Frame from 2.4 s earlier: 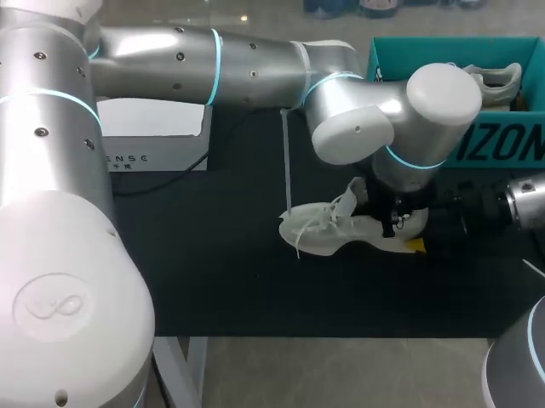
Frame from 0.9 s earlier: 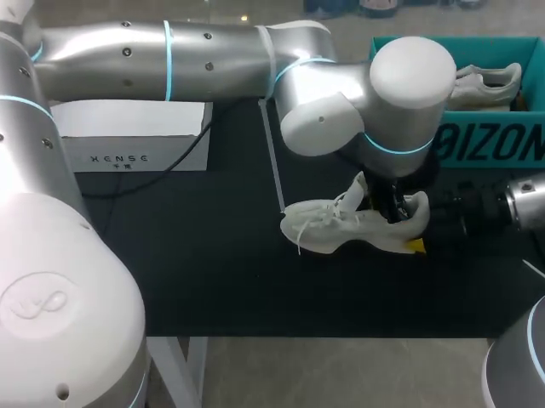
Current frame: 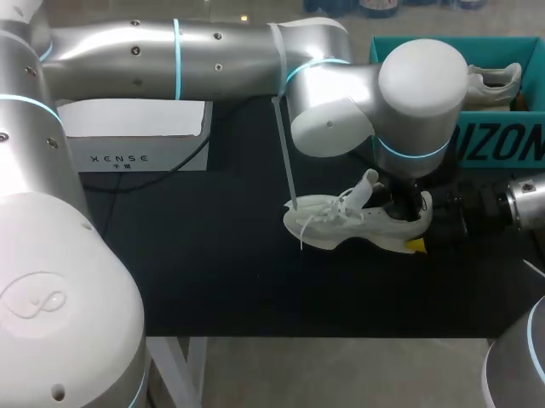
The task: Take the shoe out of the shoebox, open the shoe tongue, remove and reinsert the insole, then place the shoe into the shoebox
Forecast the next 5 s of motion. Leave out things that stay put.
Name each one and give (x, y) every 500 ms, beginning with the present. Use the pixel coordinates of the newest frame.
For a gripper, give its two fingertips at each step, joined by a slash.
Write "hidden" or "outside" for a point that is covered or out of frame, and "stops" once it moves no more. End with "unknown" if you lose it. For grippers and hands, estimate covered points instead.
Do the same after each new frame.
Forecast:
blue and black insole: (363, 216) (367, 213) (368, 212) (369, 212) (374, 210) (384, 205) (418, 190) (440, 169) (423, 148) (406, 127) (382, 129)
robot's left gripper: (397, 201)/(397, 201) (412, 196)/(412, 197) (413, 192)/(413, 192) (401, 191)/(405, 202) (396, 186)/(403, 203) (402, 194)/(403, 196) (430, 184)/(430, 185) (470, 151)/(471, 153) (420, 123)/(421, 124) (399, 126)/(400, 127) (397, 126)/(398, 127)

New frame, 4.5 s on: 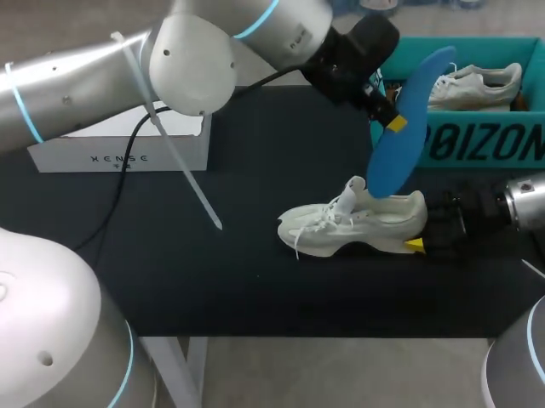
blue and black insole: (406, 127) (382, 129) (358, 131) (358, 114) (366, 105) stops
robot's left gripper: (399, 126)/(400, 127) (397, 126)/(398, 127) (350, 131)/(350, 131) (343, 117)/(343, 117) (357, 101)/(357, 101) (360, 109)/(359, 109) stops
robot's right gripper: (406, 246)/(402, 218) (405, 246)/(402, 218) (405, 246)/(402, 218) (405, 246)/(402, 218) (405, 246)/(402, 218) (405, 246)/(402, 218) (408, 248)/(404, 216) (424, 245)/(422, 214) (450, 229)/(451, 197) (449, 219)/(453, 183) (444, 214)/(444, 176)

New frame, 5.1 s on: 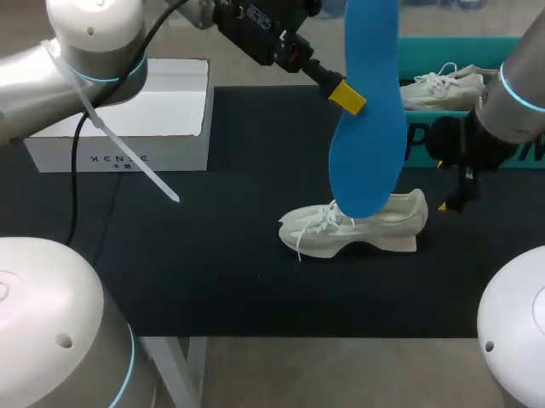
white sneaker: (355, 224) (355, 224) (355, 224) (355, 224) (355, 224) (355, 224) (355, 225) (355, 225) (355, 224) (361, 220) (377, 210)
robot's right gripper: (444, 210)/(443, 173) (444, 208)/(442, 171) (442, 208)/(441, 170) (442, 207)/(441, 170) (430, 202)/(431, 165) (411, 208)/(414, 174) (400, 217)/(401, 185) (394, 223)/(391, 191) (392, 215)/(391, 203) (395, 204)/(395, 202) (414, 187)/(414, 185)

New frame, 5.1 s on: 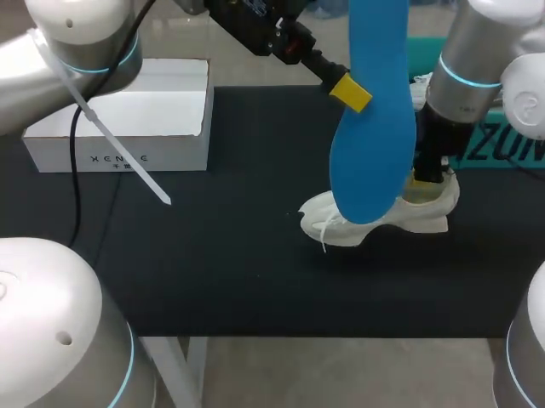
white sneaker: (381, 208) (379, 207) (380, 212) (377, 207) (377, 205) (384, 211) (378, 218) (364, 231) stops
robot's right gripper: (416, 185)/(416, 184) (417, 184)/(416, 182) (426, 199)/(427, 198) (415, 215)/(416, 214) (421, 223)/(422, 223) (421, 233)/(423, 232) (410, 244)/(412, 244) (392, 259)/(394, 259) (382, 260)/(398, 261) (379, 238)/(423, 243) (391, 238)/(435, 243)

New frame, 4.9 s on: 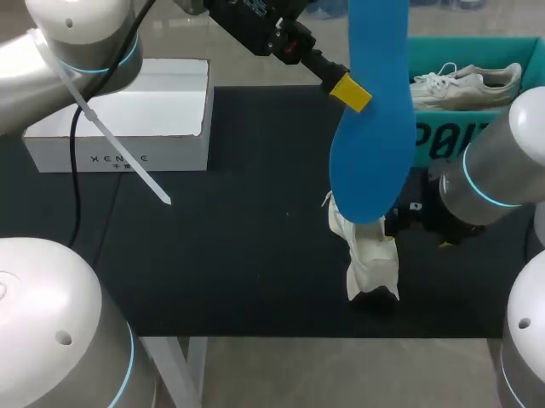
blue and black insole: (375, 105) (375, 105) (375, 105) (375, 105) (375, 105) (375, 105) (375, 105) (375, 105) (375, 105) (375, 105) (363, 145)
robot's left gripper: (364, 105)/(364, 105) (364, 105)/(364, 105) (364, 105)/(364, 105) (364, 105)/(364, 105) (364, 105)/(364, 105) (364, 105)/(364, 105) (364, 105)/(364, 105) (364, 105)/(364, 105) (364, 105)/(364, 105) (364, 105)/(364, 105) (368, 132)/(368, 133)
robot's right gripper: (390, 237)/(434, 242) (390, 234)/(433, 241) (411, 211)/(447, 231) (421, 190)/(441, 224) (405, 166)/(416, 208) (386, 145)/(388, 191) (382, 133)/(381, 179) (376, 131)/(375, 175) stops

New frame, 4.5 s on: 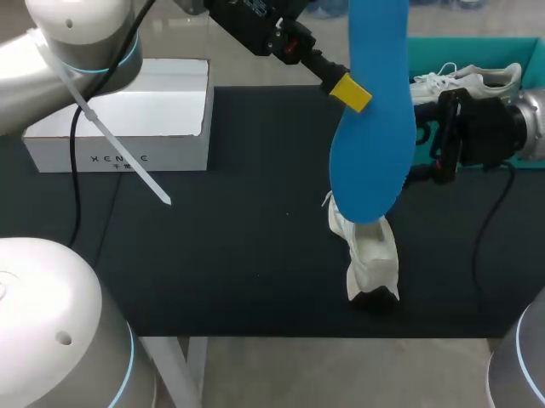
blue and black insole: (375, 105) (363, 145) (351, 186) (337, 203) (325, 204) (323, 206) (348, 235) (345, 249) (339, 229) (336, 201) (334, 195)
robot's left gripper: (364, 105)/(364, 105) (368, 132)/(368, 133) (338, 197)/(337, 199) (326, 214)/(325, 216) (316, 215)/(315, 217) (313, 217)/(312, 219) (336, 233)/(335, 235) (341, 246)/(340, 249) (323, 224)/(322, 227) (333, 191)/(333, 194) (331, 184)/(330, 186)

